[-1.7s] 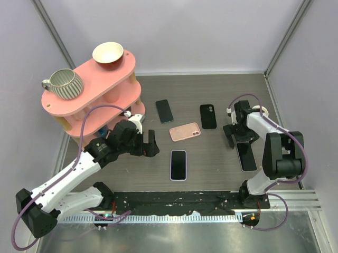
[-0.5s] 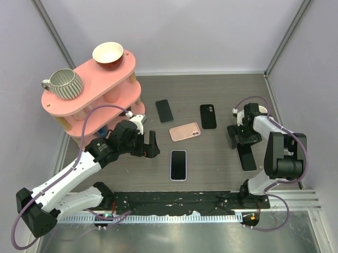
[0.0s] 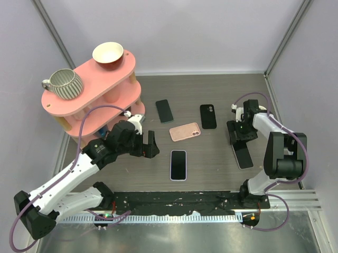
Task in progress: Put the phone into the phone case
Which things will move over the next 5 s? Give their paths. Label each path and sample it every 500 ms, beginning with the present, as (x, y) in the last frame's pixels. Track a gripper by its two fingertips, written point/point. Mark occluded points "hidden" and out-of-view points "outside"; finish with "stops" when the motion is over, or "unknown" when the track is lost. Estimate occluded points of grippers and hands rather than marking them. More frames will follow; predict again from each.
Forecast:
black phone: (242, 154) (221, 144) (217, 147) (218, 148) (218, 149) (219, 149) (220, 149) (212, 148) (205, 147) (204, 147) (202, 146)
pink phone case: (185, 132) (185, 132) (185, 132) (185, 132) (185, 132) (186, 131) (191, 129) (195, 140) (198, 147) (199, 148) (200, 149)
robot's left gripper: (142, 148)/(159, 151) (140, 145)/(157, 148) (155, 127)/(168, 136) (178, 117)/(186, 128) (177, 118)/(183, 127) (179, 124)/(183, 131) (185, 126)/(185, 126) (190, 143)/(190, 143) (190, 147)/(190, 147) (192, 147)/(192, 147) (192, 149)/(192, 149)
robot's right gripper: (231, 144)/(245, 141) (214, 129)/(227, 129) (211, 135)/(225, 137) (214, 135)/(227, 138) (214, 135)/(228, 139) (215, 135)/(229, 139) (217, 135)/(230, 139) (212, 134)/(225, 138) (205, 131)/(215, 137) stops

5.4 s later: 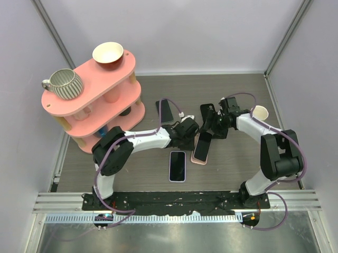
robot's left gripper: (191, 149)/(194, 149) (184, 138)/(190, 138) (182, 141)/(188, 141) (185, 141)/(190, 141) (190, 143)/(194, 143) (192, 146)/(195, 146) (193, 148)/(196, 148) (192, 142)/(196, 142) (192, 145)/(195, 145) stops
robot's right gripper: (201, 132)/(212, 137) (199, 134)/(211, 138) (194, 134)/(208, 138) (197, 132)/(210, 136) (200, 140)/(213, 144) (200, 144)/(210, 148) (206, 147)/(208, 148) (204, 146)/(211, 149) (202, 146)/(211, 150) (199, 143)/(206, 148) (198, 142)/(204, 147)

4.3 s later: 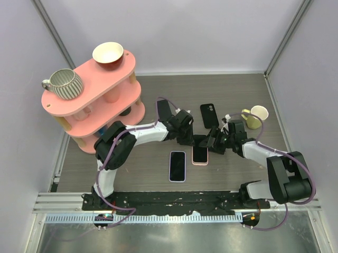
black phone: (200, 149) (199, 146) (198, 143) (197, 138) (193, 123) (190, 125) (189, 128) (188, 132) (189, 135) (189, 135) (188, 130)
pink phone case: (200, 150) (199, 147) (199, 144) (197, 139) (193, 124) (190, 126) (189, 128) (188, 133) (189, 136) (189, 135) (188, 130)
robot's left gripper: (193, 145)/(195, 145) (192, 145)/(194, 145) (191, 145)/(193, 144) (183, 127)/(188, 127) (179, 124)/(184, 128) (188, 132)/(188, 133) (188, 132)/(188, 134) (186, 137)/(186, 138) (187, 139)/(188, 140) (187, 139)/(188, 140) (186, 134)/(187, 135)
robot's right gripper: (199, 145)/(207, 149) (197, 141)/(204, 147) (200, 145)/(203, 146) (201, 137)/(202, 137) (199, 120)/(199, 119) (193, 124)/(193, 124) (193, 115)/(193, 115) (192, 112)/(192, 116) (194, 116)/(194, 116) (196, 115)/(195, 118) (198, 112)/(199, 115)

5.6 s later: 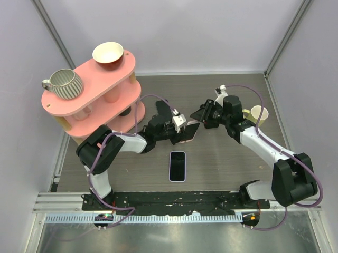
robot's right gripper: (191, 116)/(195, 117) (192, 117)/(196, 118) (192, 118)/(196, 119) (195, 117)/(196, 117) (191, 123)/(191, 123) (191, 119)/(191, 119) (190, 123)/(190, 123) (189, 116)/(190, 116) (190, 124)/(190, 124) (192, 116)/(195, 117) (199, 125)/(207, 124)

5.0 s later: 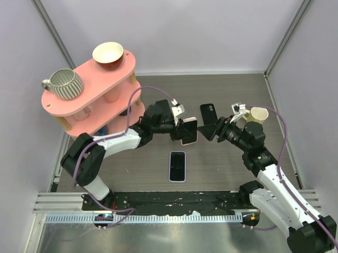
black phone: (189, 131) (186, 128) (184, 129) (185, 130) (187, 130) (186, 132) (184, 136) (181, 140) (181, 141) (181, 146) (180, 149)
pink phone case: (189, 131) (186, 128) (184, 129) (185, 130) (187, 130) (186, 132) (184, 136) (181, 140) (181, 141) (181, 146) (180, 149)
robot's left gripper: (191, 132)/(192, 134) (189, 130)/(189, 132) (187, 131)/(187, 135) (185, 128)/(186, 134) (183, 117)/(183, 119) (183, 117)/(182, 118) (181, 122)/(181, 123) (180, 126)/(180, 127) (181, 132)/(181, 135) (181, 140)/(181, 141) (181, 141)/(181, 142)
robot's right gripper: (198, 128)/(206, 126) (190, 142)/(194, 138) (185, 144)/(186, 143) (185, 146)/(186, 144) (186, 146)/(187, 145) (186, 147)/(187, 146) (186, 145)/(188, 142) (186, 138)/(186, 137) (187, 137)/(187, 136) (189, 129)/(190, 125) (188, 131)/(189, 127)

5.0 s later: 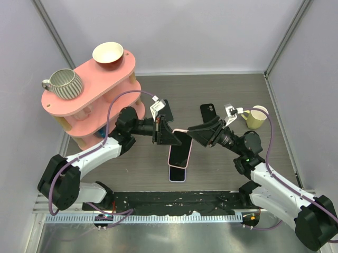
black phone: (180, 149) (180, 151) (180, 148) (180, 145) (183, 147) (193, 159) (195, 165) stops
pink phone case: (180, 149) (180, 151) (180, 148) (180, 145) (183, 147) (193, 159) (195, 165) stops
robot's left gripper: (181, 141)/(181, 142) (181, 143)/(181, 144) (181, 140)/(182, 141) (182, 137)/(182, 138) (178, 130)/(183, 138) (161, 121)/(174, 129) (156, 123)/(169, 133) (148, 118)/(165, 126) (156, 107)/(175, 110) (156, 112)/(173, 111) (157, 112)/(173, 111)
robot's right gripper: (188, 131)/(188, 127) (188, 133)/(188, 133) (187, 135)/(190, 131) (186, 141)/(188, 139) (188, 141)/(188, 141) (198, 157)/(200, 157) (197, 159)/(199, 159) (201, 153)/(206, 154) (200, 146)/(215, 151) (202, 141)/(216, 146) (202, 142)/(216, 147)

